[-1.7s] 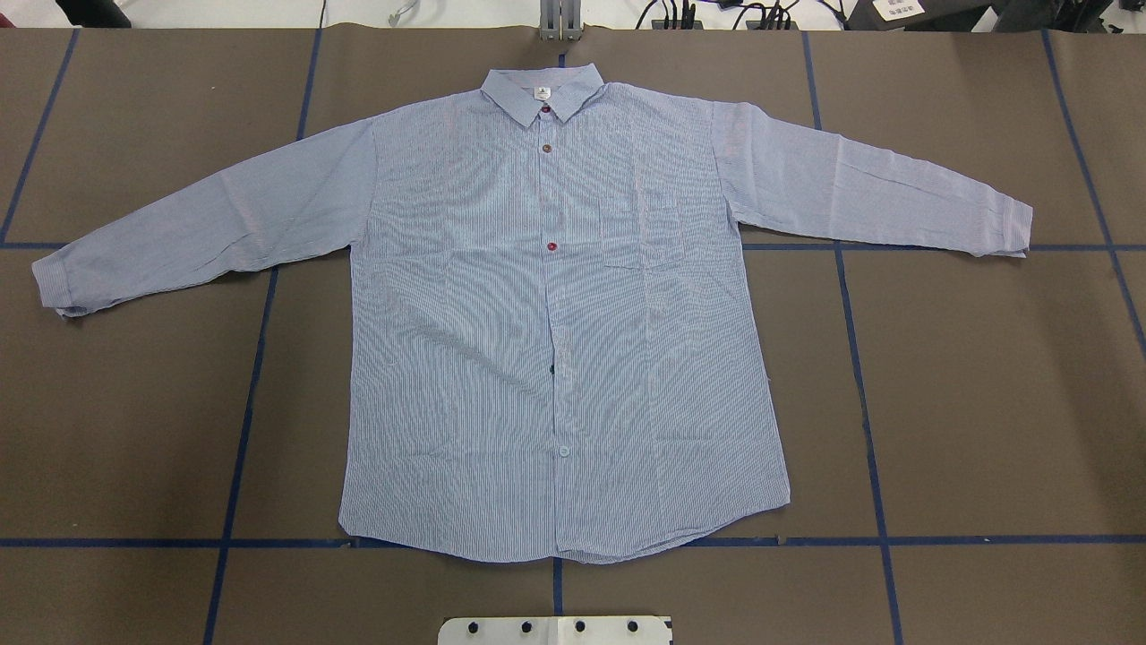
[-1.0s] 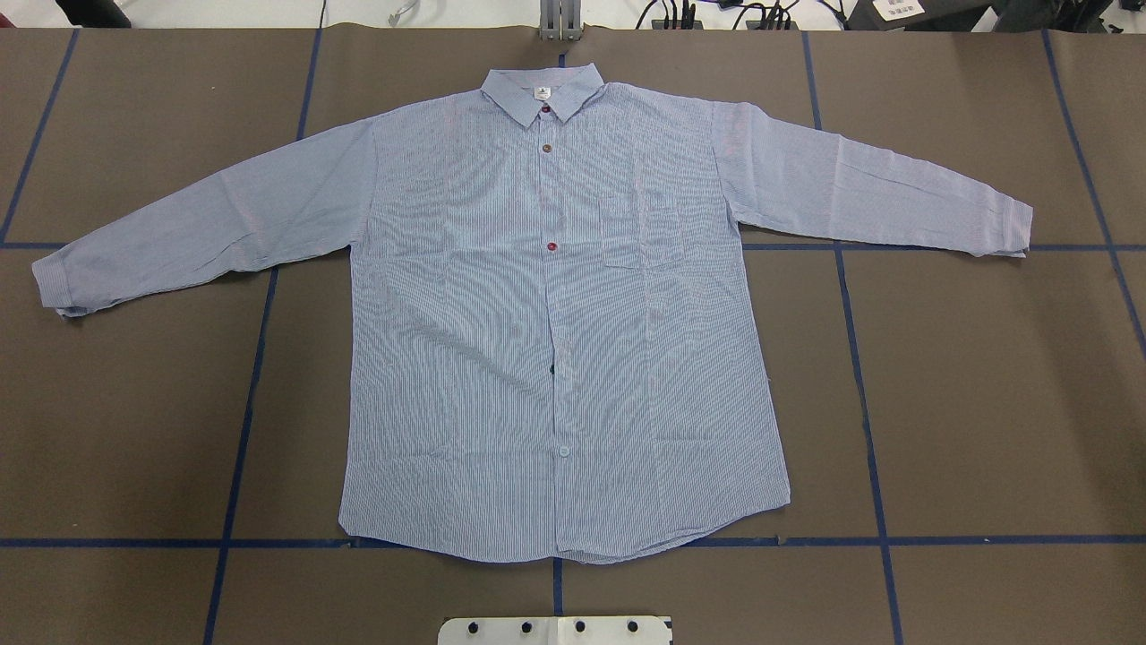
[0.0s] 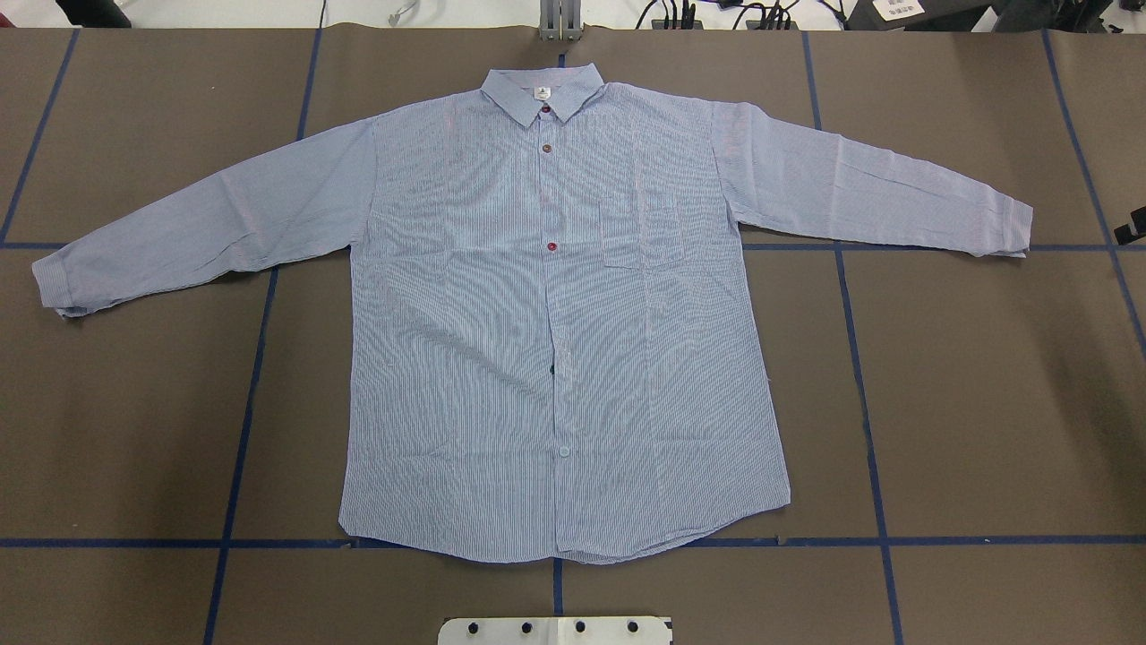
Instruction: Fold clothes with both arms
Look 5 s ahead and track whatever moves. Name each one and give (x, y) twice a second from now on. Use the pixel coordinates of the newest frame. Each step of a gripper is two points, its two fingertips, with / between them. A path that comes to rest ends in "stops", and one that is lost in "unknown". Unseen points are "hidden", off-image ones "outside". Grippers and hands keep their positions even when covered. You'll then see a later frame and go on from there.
robot's right gripper: (1122, 237)/outside (1043, 241)/(1100, 238) (1020, 234)/(1075, 233) (1010, 241)/(1057, 241) (1010, 248)/(1045, 249) (1014, 251)/(1043, 251) (1015, 249)/(1037, 250) (1023, 245)/(1023, 245) (1014, 201)/(1014, 201) (937, 141)/(937, 141) (733, 115)/(733, 115)

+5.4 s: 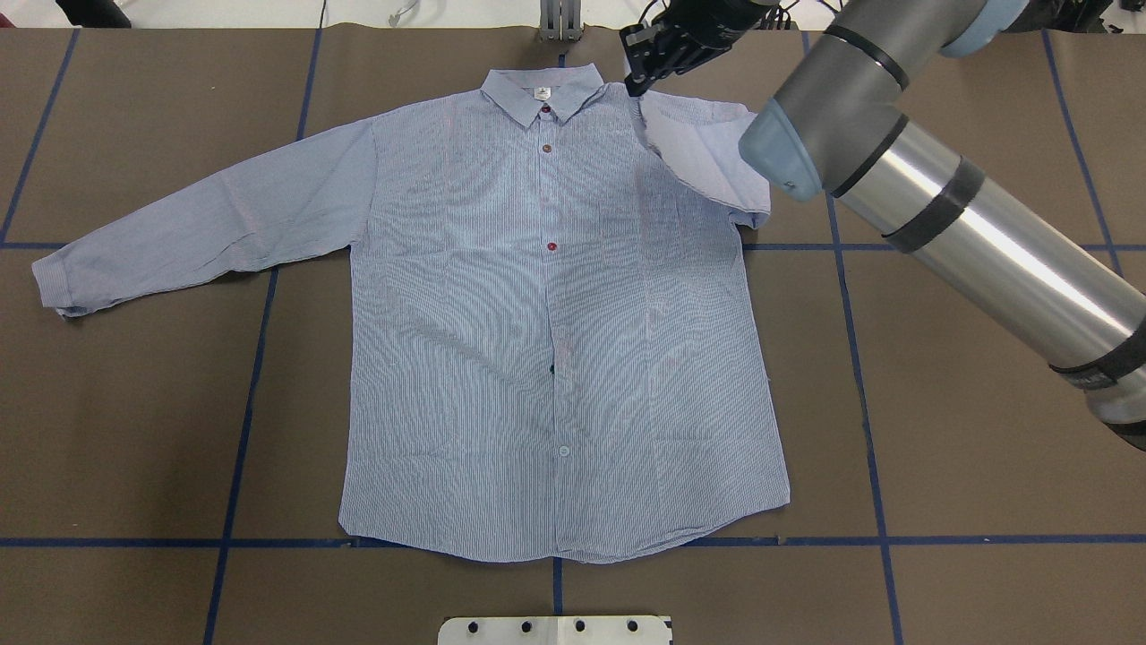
robot's left gripper: outside outside outside outside outside outside outside outside/(7, 229) outside/(22, 256) (15, 301)/(59, 277) (36, 294)/(62, 279)
robot's right gripper: (629, 91)/(629, 91) (518, 95)/(518, 95) (486, 144)/(486, 144) (430, 198)/(430, 198) (363, 221)/(410, 205) (372, 200)/(443, 180) (500, 153)/(570, 142) (665, 147)/(736, 136) (780, 146)/(850, 129) (792, 146)/(862, 128) (793, 145)/(863, 127)

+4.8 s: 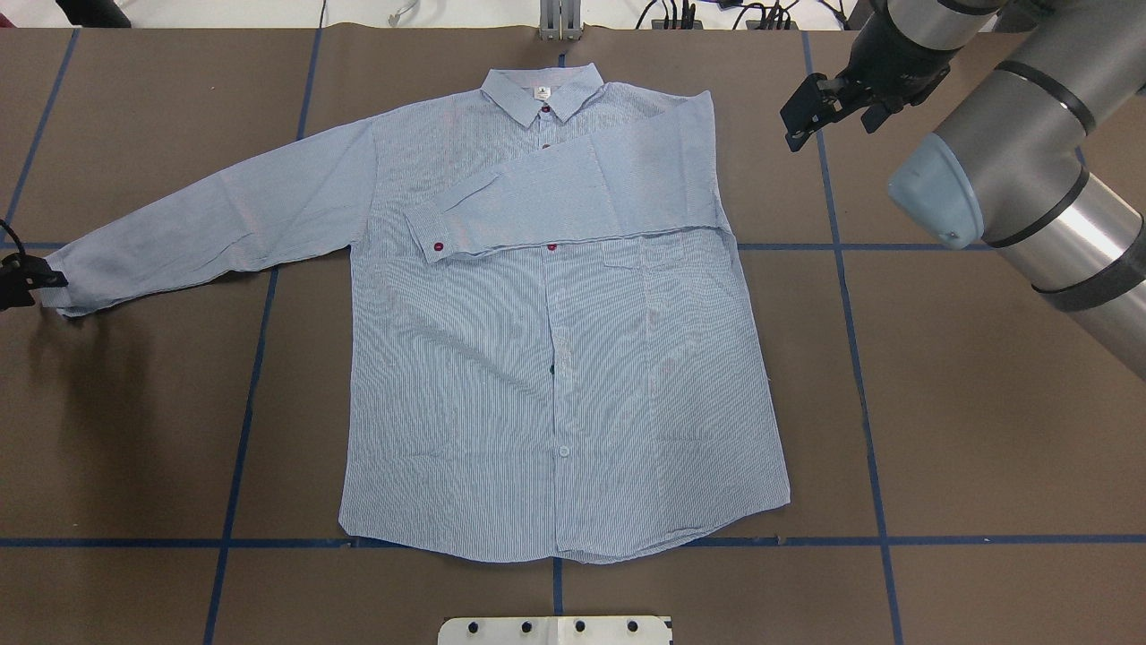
light blue striped shirt: (510, 314) (510, 314) (510, 314) (510, 314) (510, 314) (510, 314) (511, 314) (517, 314) (529, 316) (542, 319) (553, 321)
robot's left gripper: (27, 298)/(62, 279) (41, 291)/(63, 279) (40, 293)/(63, 280) (37, 292)/(57, 281) (35, 293)/(52, 283) (36, 292)/(47, 285) (46, 282)/(46, 281) (68, 256)/(69, 256) (135, 194)/(136, 194) (274, 129)/(274, 128) (417, 102)/(417, 101)
robot's right gripper: (793, 145)/(862, 128) (793, 144)/(863, 127) (792, 144)/(862, 126) (792, 144)/(861, 127) (791, 145)/(861, 128) (791, 147)/(860, 129) (792, 146)/(862, 129) (798, 152)/(868, 135) (820, 172)/(889, 156) (853, 193)/(922, 179) (875, 197)/(945, 185)

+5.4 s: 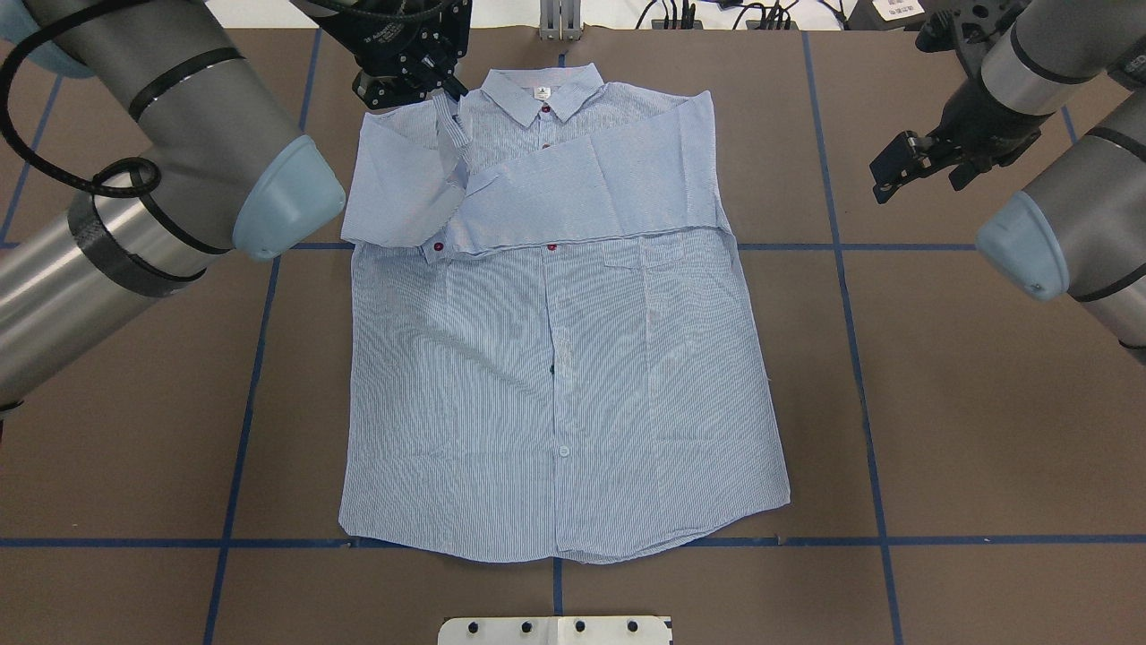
robot's left gripper: (458, 94)/(459, 93) (492, 101)/(493, 100) (544, 96)/(545, 95) (576, 123)/(577, 122) (634, 177)/(634, 176) (662, 238)/(691, 217) (603, 256)/(661, 218) (501, 269)/(567, 234) (447, 280)/(519, 245) stops
robot's right gripper: (880, 197)/(950, 185) (881, 197)/(951, 184) (883, 199)/(953, 186) (885, 202)/(955, 189) (885, 202)/(955, 190) (887, 198)/(958, 186) (890, 211)/(961, 204) (839, 296)/(904, 298) (792, 413)/(859, 417) (768, 470)/(834, 472) (764, 500)/(821, 500)

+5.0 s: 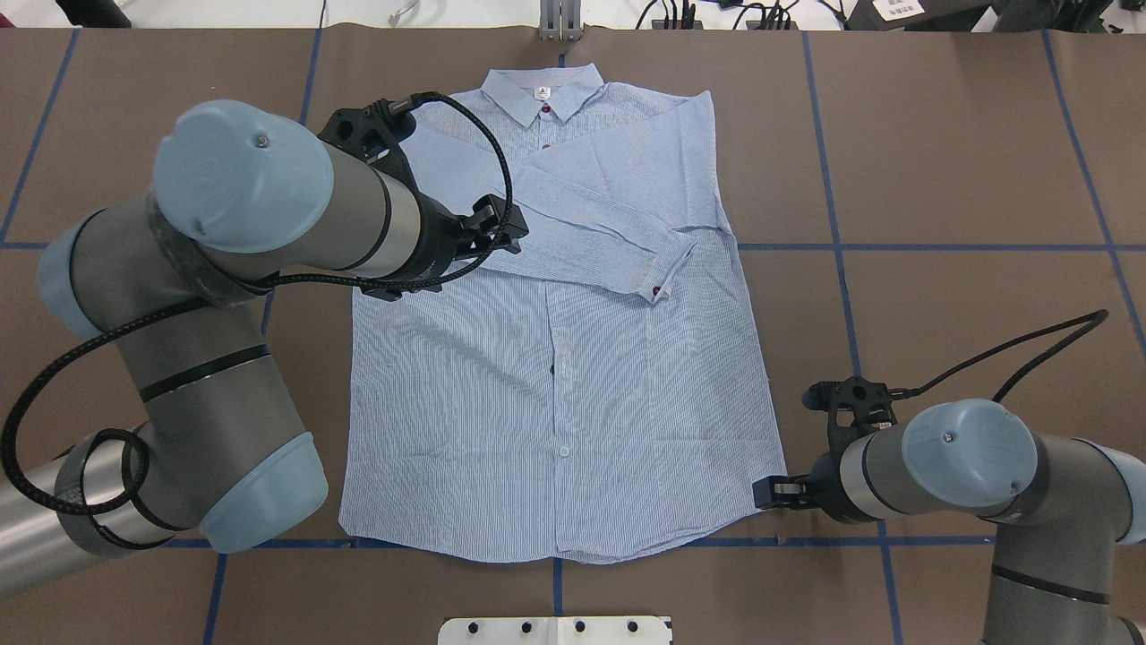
robot's left gripper: (440, 279)/(512, 245) (441, 279)/(510, 246) (440, 275)/(508, 242) (439, 274)/(508, 241) (440, 274)/(507, 242) (439, 270)/(504, 238) (422, 279)/(486, 248) stops
robot's right gripper: (764, 498)/(822, 498) (768, 507)/(810, 507) (770, 511)/(800, 511) (769, 516)/(799, 516) (775, 518)/(801, 518) (783, 518)/(783, 518) (773, 511)/(773, 511) (774, 500)/(783, 501) (747, 493)/(798, 494) (749, 490)/(792, 491) (757, 491)/(788, 492)

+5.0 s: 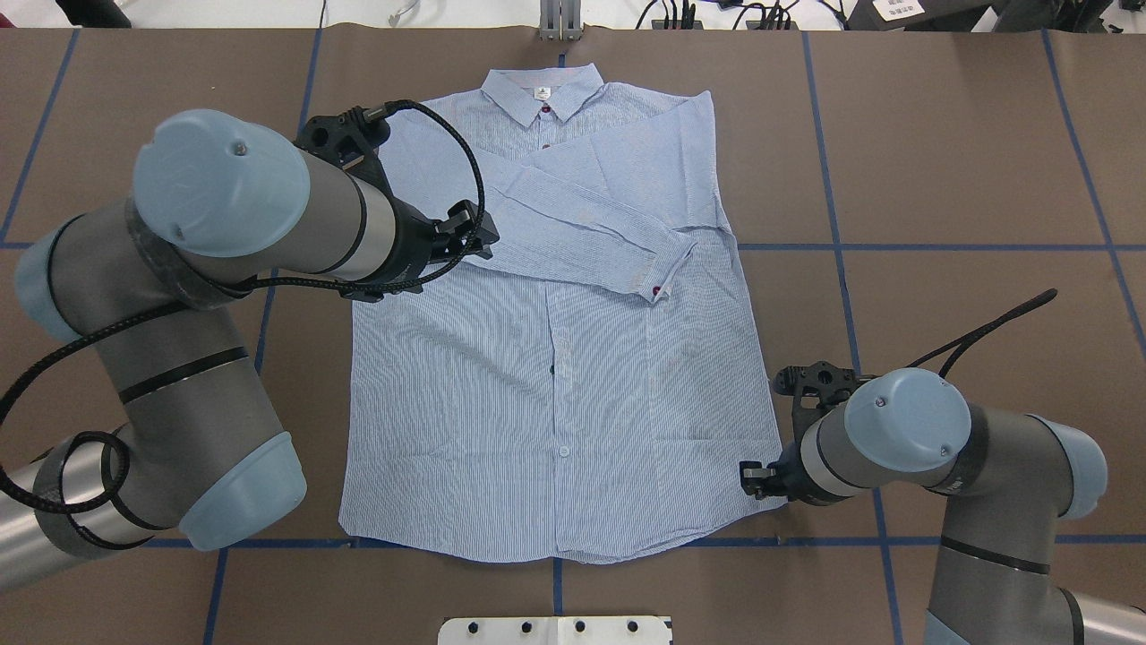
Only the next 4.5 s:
robot's left gripper: (421, 281)/(484, 251) (420, 281)/(484, 251) (406, 308)/(468, 279) (386, 430)/(449, 401) (341, 499)/(404, 470) (322, 511)/(383, 484) (325, 516)/(378, 494) (332, 514)/(370, 498) (337, 513)/(363, 502) (345, 510)/(355, 505)
robot's right gripper: (756, 491)/(790, 492) (772, 491)/(773, 491) (765, 484)/(767, 484) (758, 469)/(759, 469) (758, 456)/(760, 456) (760, 448)/(762, 449) (755, 444)/(756, 445) stops

